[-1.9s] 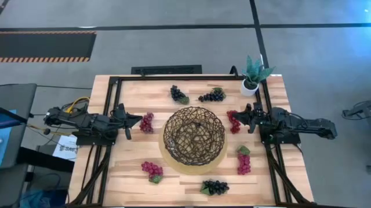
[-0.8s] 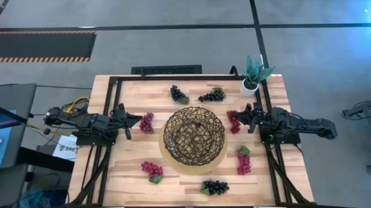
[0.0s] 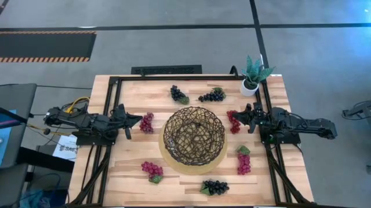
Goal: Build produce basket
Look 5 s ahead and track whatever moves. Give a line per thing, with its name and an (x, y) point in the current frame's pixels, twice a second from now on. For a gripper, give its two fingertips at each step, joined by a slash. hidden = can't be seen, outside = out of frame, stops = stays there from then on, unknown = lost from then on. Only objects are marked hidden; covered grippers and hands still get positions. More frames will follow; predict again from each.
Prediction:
dark purple grape bunch: (147, 123) (147, 123) (147, 123) (147, 123) (147, 123) (147, 123) (147, 123) (150, 126) (149, 126) (152, 121) (174, 103)
robot's left gripper: (143, 118)/(143, 118) (143, 116)/(143, 116) (139, 106)/(139, 106) (139, 108)/(139, 108) (137, 108)/(145, 112) (136, 116)/(145, 118) (140, 118)/(148, 122) (145, 128)/(153, 130) (148, 131)/(153, 132) (146, 123)/(147, 123) (177, 100)/(177, 100)
robot's right gripper: (231, 115)/(231, 114) (231, 115)/(231, 114) (238, 106)/(237, 106) (250, 98)/(249, 97) (274, 87)/(272, 82) (288, 91)/(284, 84) stops

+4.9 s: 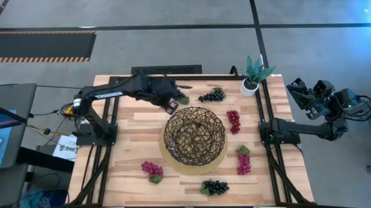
dark purple grape bunch: (169, 101) (191, 113) hidden (198, 132) (197, 136) stops
red grape bunch: (234, 121) (234, 121) (234, 121) (234, 121) (234, 121) (234, 121) (234, 121) (235, 121) (227, 122) (216, 122) (207, 125)
robot's left gripper: (166, 101)/(167, 101) (189, 119)/(189, 119) (190, 131)/(191, 132) (193, 123)/(196, 131) (187, 109)/(192, 118) (176, 94)/(180, 104) (161, 78)/(167, 90) (158, 77)/(163, 88) stops
robot's right gripper: (291, 92)/(286, 86) (291, 92)/(286, 86) (289, 93)/(284, 87) (287, 93)/(283, 87) (256, 104)/(256, 101) (246, 121)/(252, 117) (236, 120)/(242, 117) (231, 123)/(238, 120) (234, 120)/(234, 120) (224, 104)/(224, 104) (207, 127)/(207, 126)

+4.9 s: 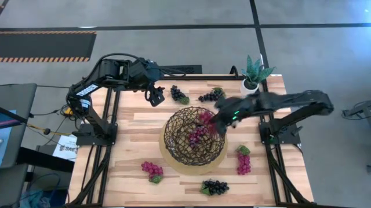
red grape bunch: (208, 122) (205, 133) (206, 142) stops
magenta grape bunch with leaf: (153, 172) (153, 172) (153, 172) (153, 172) (153, 172) (153, 172) hidden (155, 162) (158, 141) (164, 105) (168, 104)
robot's left gripper: (158, 77)/(164, 88) (158, 78)/(164, 89) (159, 79)/(164, 90) (154, 108)/(160, 117) (138, 153)/(148, 157) (144, 168)/(153, 172) (148, 166)/(154, 170) (149, 161)/(149, 161) (155, 132)/(155, 132) (159, 103)/(159, 103) (162, 103)/(162, 103)
robot's right gripper: (209, 121)/(209, 121) (205, 135)/(205, 135) (201, 135)/(204, 128) (214, 120)/(216, 112) (227, 114)/(228, 105) (225, 115)/(226, 106) (225, 115)/(226, 106) (225, 115)/(225, 107) (221, 109)/(222, 101) (202, 111)/(202, 105) (184, 110)/(184, 103)

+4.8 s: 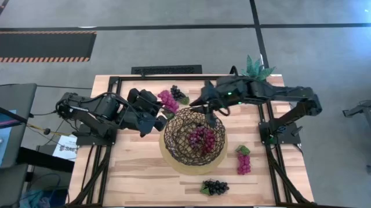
magenta grape bunch with leaf: (168, 103) (168, 104) (167, 104) (167, 104) (166, 104) (169, 107) (190, 104) (205, 111) (198, 130) (200, 131) (201, 131)
robot's left gripper: (162, 103)/(162, 103) (162, 104)/(162, 104) (162, 105)/(162, 105) (162, 105)/(162, 105) (163, 106)/(163, 106) (164, 106)/(164, 106) (167, 98)/(170, 102) (144, 87)/(148, 91) (146, 96)/(150, 100) (149, 99)/(152, 103) (152, 99)/(155, 103)
robot's right gripper: (189, 110)/(189, 105) (181, 113)/(182, 103) (174, 114)/(174, 103) (170, 114)/(170, 103) (167, 111)/(168, 101) (170, 107)/(170, 106) (190, 97)/(190, 97) (208, 107)/(208, 107) (199, 127)/(199, 127) (202, 127)/(202, 127) (205, 130)/(206, 127)

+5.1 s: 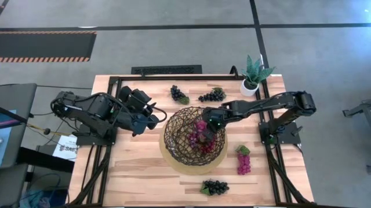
magenta grape bunch with leaf: (243, 161) (243, 161) (243, 161) (243, 161) (243, 161) hidden hidden hidden hidden (205, 119) (202, 133)
robot's right gripper: (206, 129)/(208, 127) (202, 130)/(207, 124) (224, 146)/(232, 139) (240, 159)/(251, 157) (238, 164)/(249, 165) (241, 161)/(251, 161) (244, 160)/(247, 160) (249, 146)/(250, 146) (216, 114)/(216, 113) (200, 129)/(200, 129) (196, 150)/(196, 149)

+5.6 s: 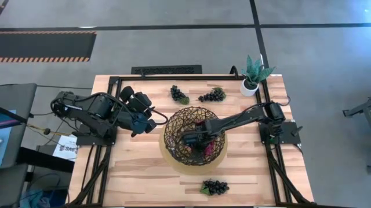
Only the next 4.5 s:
robot's left gripper: (151, 102)/(154, 107) (151, 102)/(154, 107) (151, 98)/(154, 102) (162, 88)/(164, 92) (173, 87)/(173, 91) (173, 88)/(173, 92) (176, 88)/(175, 92) (178, 90)/(177, 93) (178, 92)/(178, 96) (178, 93)/(177, 94)
robot's right gripper: (198, 150)/(199, 147) (198, 154)/(201, 145) (204, 135)/(209, 126) (234, 112)/(239, 104) (256, 105)/(258, 97) (252, 97)/(255, 90) (244, 99)/(248, 92) (243, 99)/(247, 92) (239, 102)/(243, 96) (237, 105)/(242, 98)

